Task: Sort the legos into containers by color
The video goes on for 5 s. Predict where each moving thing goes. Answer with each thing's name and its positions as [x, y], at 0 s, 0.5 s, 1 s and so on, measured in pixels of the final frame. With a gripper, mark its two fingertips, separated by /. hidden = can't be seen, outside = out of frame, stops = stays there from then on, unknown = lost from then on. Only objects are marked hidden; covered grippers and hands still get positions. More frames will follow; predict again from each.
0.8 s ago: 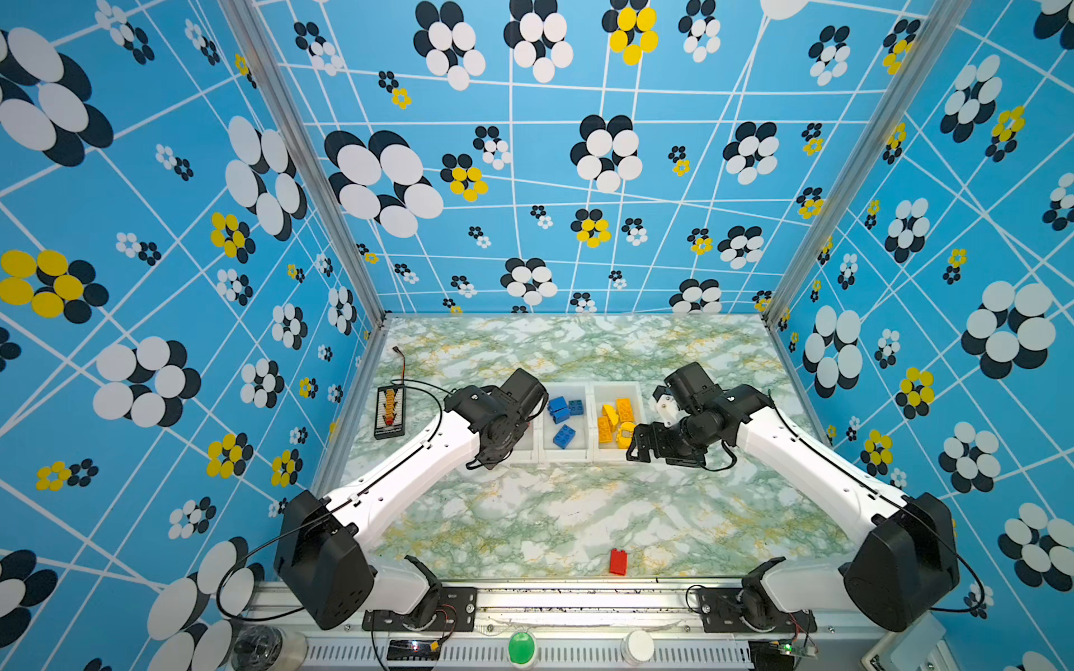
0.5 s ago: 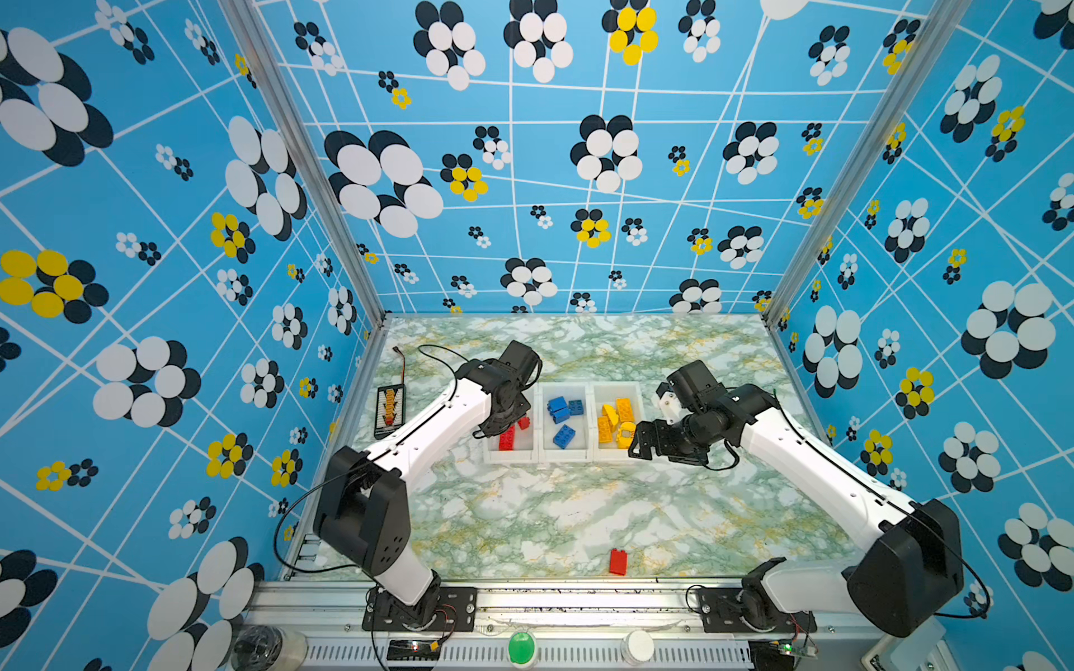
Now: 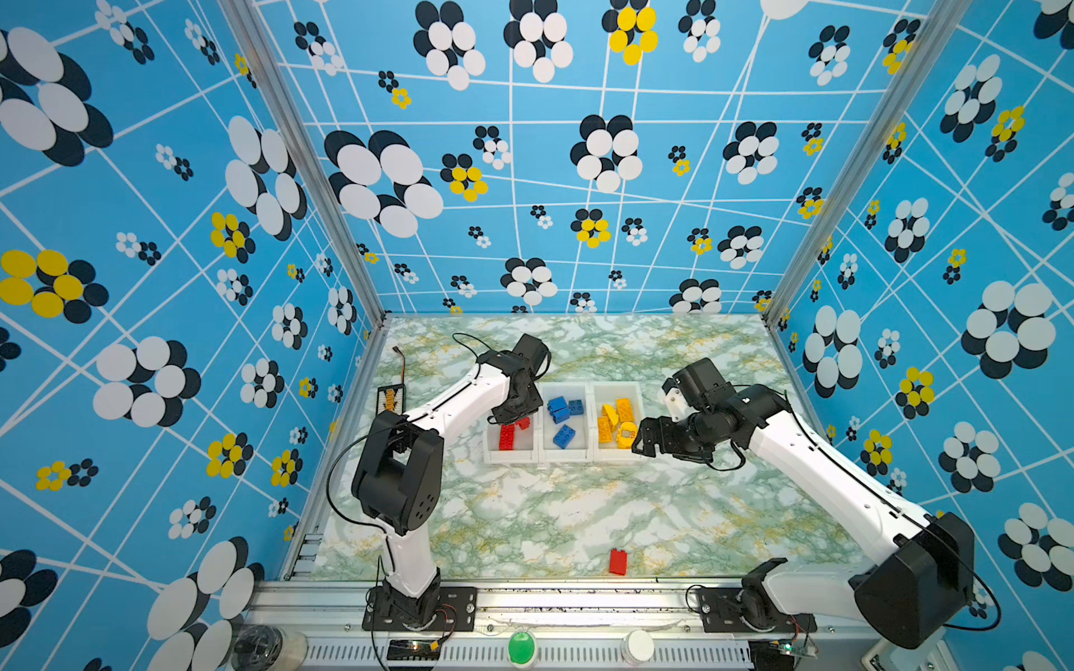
robot's left gripper: [513, 416]/[525, 410] [503, 417]/[530, 405] [500, 412]/[531, 398] [490, 424]/[524, 408] [479, 432]/[515, 415] [476, 439]/[512, 420] [476, 440]/[512, 421] [475, 440]/[512, 421] [475, 440]/[512, 421] [469, 439]/[506, 419] [456, 447]/[492, 425]
robot's right gripper: [633, 449]/[672, 454] [633, 449]/[672, 454] [623, 458]/[664, 461] [609, 503]/[652, 498] [587, 552]/[627, 542] [588, 560]/[620, 556] [587, 560]/[624, 557] [590, 573]/[624, 572] [598, 570]/[618, 571] [587, 536]/[601, 535] [549, 465]/[563, 463]

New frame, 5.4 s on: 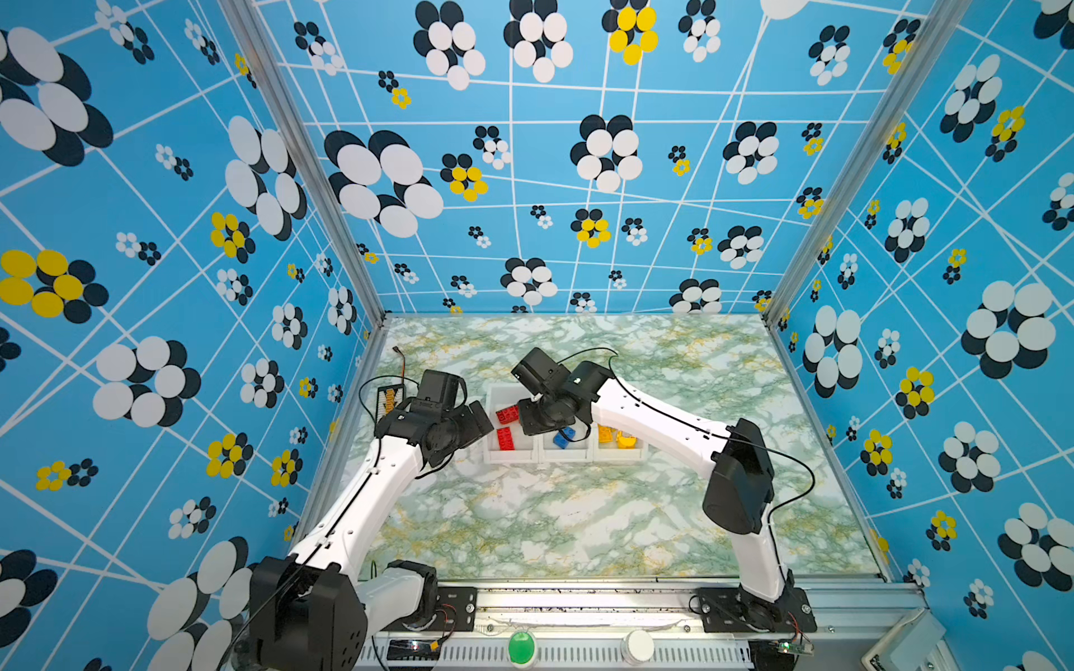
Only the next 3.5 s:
robot's left gripper: [450, 447]/[487, 423] [446, 448]/[483, 423] [443, 447]/[480, 423] [426, 411]/[468, 397] [418, 399]/[460, 391] stops
robot's right gripper: [524, 424]/[538, 421] [512, 422]/[527, 418] [512, 419]/[536, 413] [554, 401]/[593, 393] [639, 397]/[679, 395] [683, 403]/[724, 404] [696, 401]/[737, 404] [699, 405]/[741, 409]

